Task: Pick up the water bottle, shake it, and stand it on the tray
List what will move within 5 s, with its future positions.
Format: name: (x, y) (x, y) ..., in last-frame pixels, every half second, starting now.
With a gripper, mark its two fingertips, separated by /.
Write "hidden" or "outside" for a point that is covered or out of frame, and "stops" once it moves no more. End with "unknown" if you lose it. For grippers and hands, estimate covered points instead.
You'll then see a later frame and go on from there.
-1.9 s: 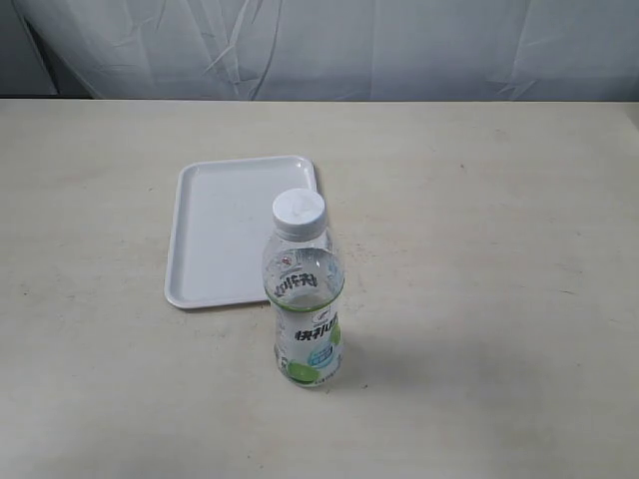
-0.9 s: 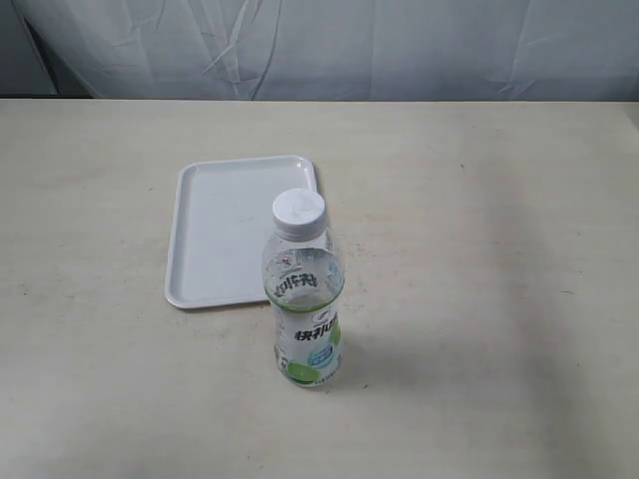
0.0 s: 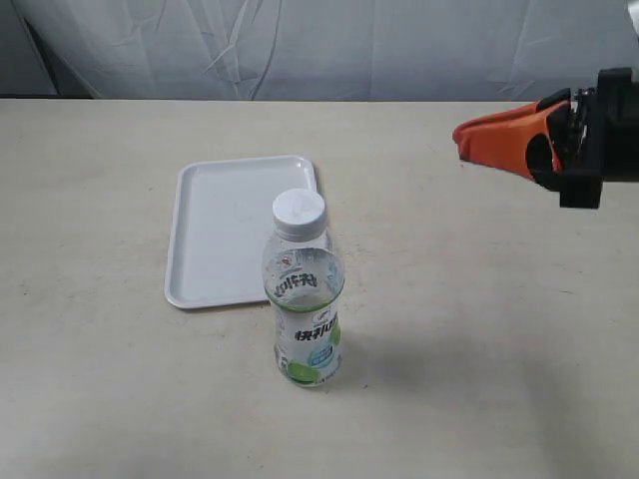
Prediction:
clear water bottle with white cap: (305, 290) (305, 290) (305, 290) (298, 293) (288, 290) (280, 139) (251, 23) (230, 10) (233, 24) (239, 52) (246, 79)
robot's right gripper: (462, 138)/(466, 132) (337, 283)/(368, 195) (297, 300)/(332, 230) (256, 339)/(291, 258) (265, 325)/(300, 263) (236, 135)/(286, 88) (223, 115)/(275, 83) (211, 74)/(268, 46) (184, 129)/(239, 104) (192, 99)/(251, 69) (214, 83)/(275, 52)

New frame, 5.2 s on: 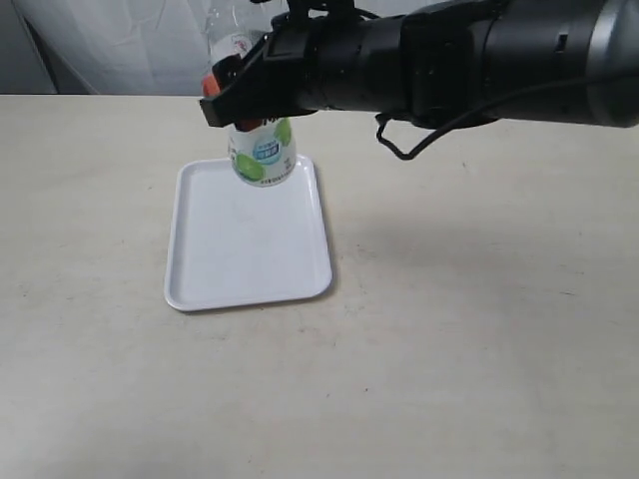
clear water bottle with white cap: (249, 90) (237, 126) (225, 162) (221, 172) stops
robot's right gripper: (208, 92)/(267, 63) (205, 187)/(254, 156) (185, 178)/(232, 148) (186, 190)/(232, 160) (185, 191)/(237, 158) (174, 139)/(234, 105) outside (424, 82)/(424, 82) (499, 54)/(499, 54) outside (490, 95)/(490, 95)

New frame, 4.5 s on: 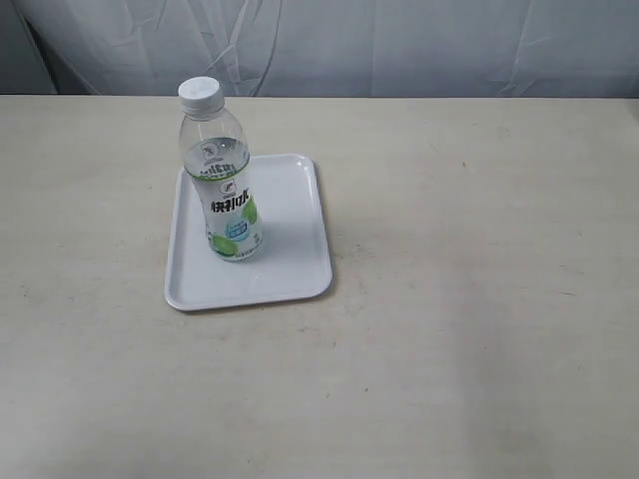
robot's right gripper: outside (490, 95)/(490, 95) (532, 175)/(532, 175) (546, 219)/(546, 219) outside outside outside stops

